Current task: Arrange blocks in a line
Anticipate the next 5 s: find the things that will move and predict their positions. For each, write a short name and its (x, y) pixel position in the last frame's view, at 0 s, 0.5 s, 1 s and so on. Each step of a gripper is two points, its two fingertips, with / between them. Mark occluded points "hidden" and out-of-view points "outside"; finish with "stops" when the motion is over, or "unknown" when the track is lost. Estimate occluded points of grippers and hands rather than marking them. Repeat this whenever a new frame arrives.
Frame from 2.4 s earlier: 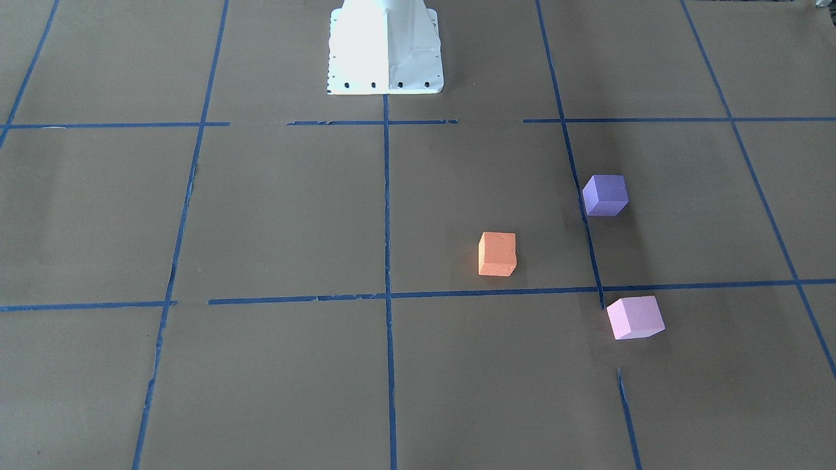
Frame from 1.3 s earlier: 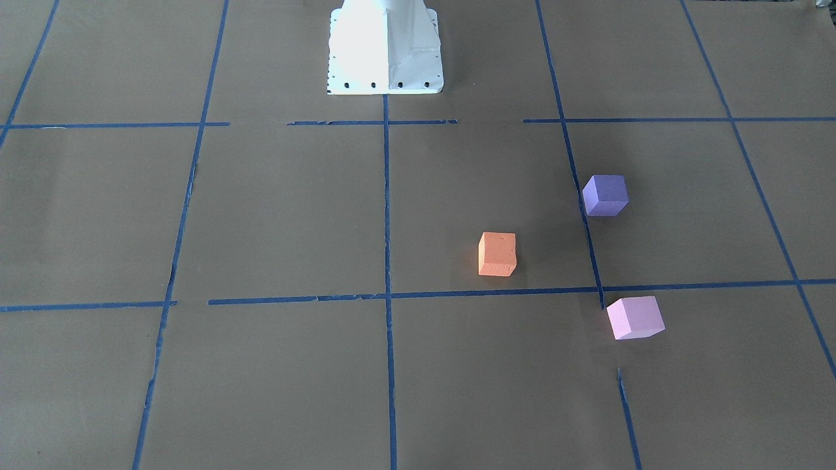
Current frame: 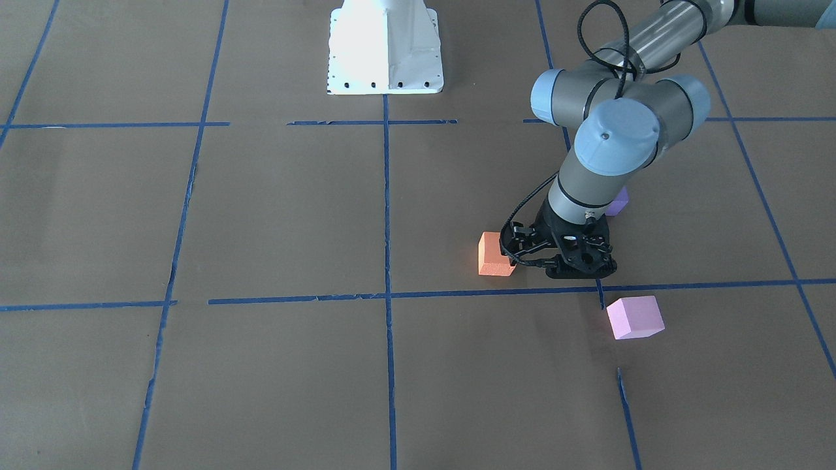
orange block: (498, 253) (497, 254) (496, 254) (499, 255) (511, 255) (546, 252) (609, 243) (635, 240) (631, 253) (627, 256) (622, 255)
robot's left gripper: (563, 262)/(513, 261) (531, 252)/(483, 253) (520, 250)/(475, 249) (520, 259)/(478, 258) (513, 262)/(485, 261) (566, 256)/(538, 257) (644, 241)/(616, 243) (646, 254)/(620, 255) (639, 264)/(614, 265) (630, 263)/(605, 262) (630, 262)/(604, 262)

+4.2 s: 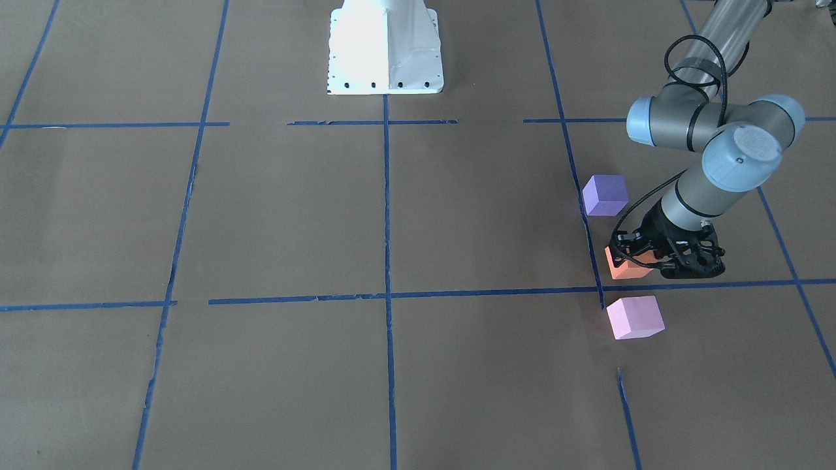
robot's left gripper: (635, 264)/(610, 264) (629, 262)/(604, 262) (636, 261)/(601, 261) (653, 257)/(610, 257) (720, 234)/(672, 237) outside/(818, 226) outside outside outside outside outside

